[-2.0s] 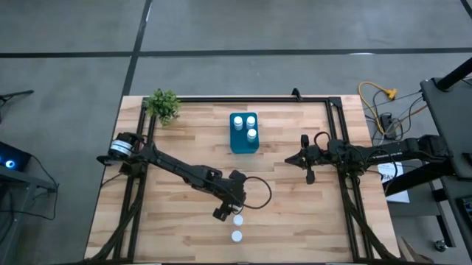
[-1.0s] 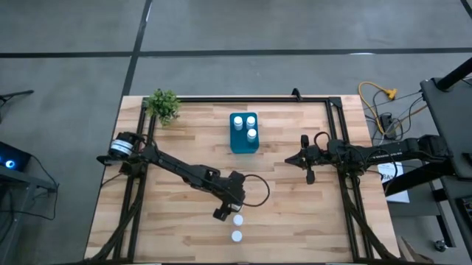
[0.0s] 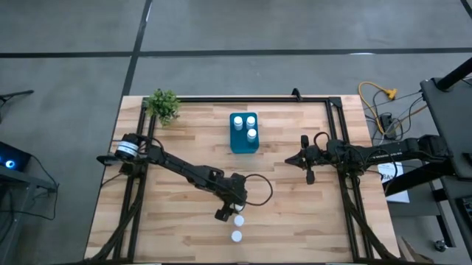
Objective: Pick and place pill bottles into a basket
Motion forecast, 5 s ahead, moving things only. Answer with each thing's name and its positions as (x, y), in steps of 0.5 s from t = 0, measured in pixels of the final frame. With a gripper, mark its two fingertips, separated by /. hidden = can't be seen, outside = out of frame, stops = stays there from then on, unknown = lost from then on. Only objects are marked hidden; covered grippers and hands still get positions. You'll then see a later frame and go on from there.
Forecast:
white pill bottle: (237, 208) (238, 207) (239, 188) (238, 149) (238, 135) stops
robot's left gripper: (246, 202)/(241, 214) (245, 204)/(241, 211) (244, 184)/(240, 193) (241, 143)/(240, 151) (242, 129)/(241, 136) (244, 127)/(243, 134) (243, 130)/(242, 137) stops

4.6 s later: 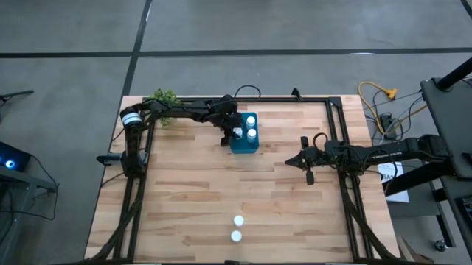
robot's left gripper: (242, 129)/(241, 135) (241, 130)/(240, 136) (241, 129)/(240, 136) (241, 129)/(240, 136) (242, 128)/(241, 136) (242, 127)/(242, 135) (244, 125)/(243, 134) (244, 134)/(242, 142) (228, 155)/(228, 155) (213, 168)/(213, 168) (211, 187)/(211, 187)

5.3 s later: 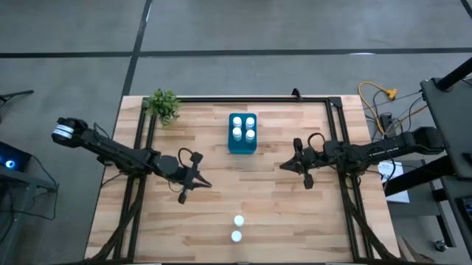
robot's left gripper: (212, 185)/(212, 185) (206, 183)/(206, 183) (195, 180)/(195, 180) (193, 181)/(193, 181) (193, 181)/(193, 181) (193, 181)/(193, 181) (193, 178)/(193, 178) (196, 165)/(196, 165) (193, 163)/(193, 163) (187, 160)/(187, 160) (186, 160)/(186, 160)
robot's right gripper: (279, 167)/(279, 167) (276, 174)/(276, 174) (276, 163)/(276, 163) (282, 165)/(282, 165) (283, 160)/(283, 160) (288, 157)/(288, 157) (289, 151)/(289, 151) (287, 153)/(287, 153) (286, 157)/(286, 157) (284, 160)/(284, 160) (270, 168)/(268, 165)

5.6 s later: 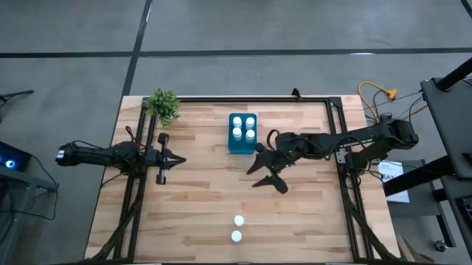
robot's right gripper: (252, 186)/(247, 175) (252, 199)/(248, 186) (249, 211)/(247, 198) (247, 215)/(244, 203) (243, 218)/(241, 205) (242, 223)/(240, 210) (243, 224)/(241, 211) (241, 226)/(238, 213) stops

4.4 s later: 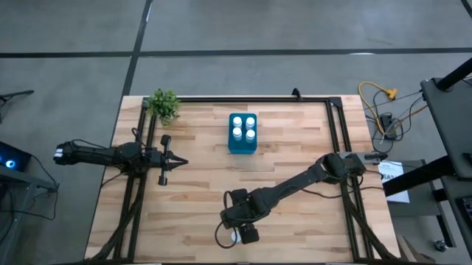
white pill bottle: hidden hidden hidden hidden hidden (239, 153) (240, 133) (247, 142) stops
robot's right gripper: (240, 227)/(237, 214) (240, 227)/(237, 214) (239, 226)/(237, 216) (238, 224)/(237, 216) (240, 198)/(239, 190) (241, 156)/(242, 149) (242, 137)/(243, 130) (248, 145)/(249, 138) stops

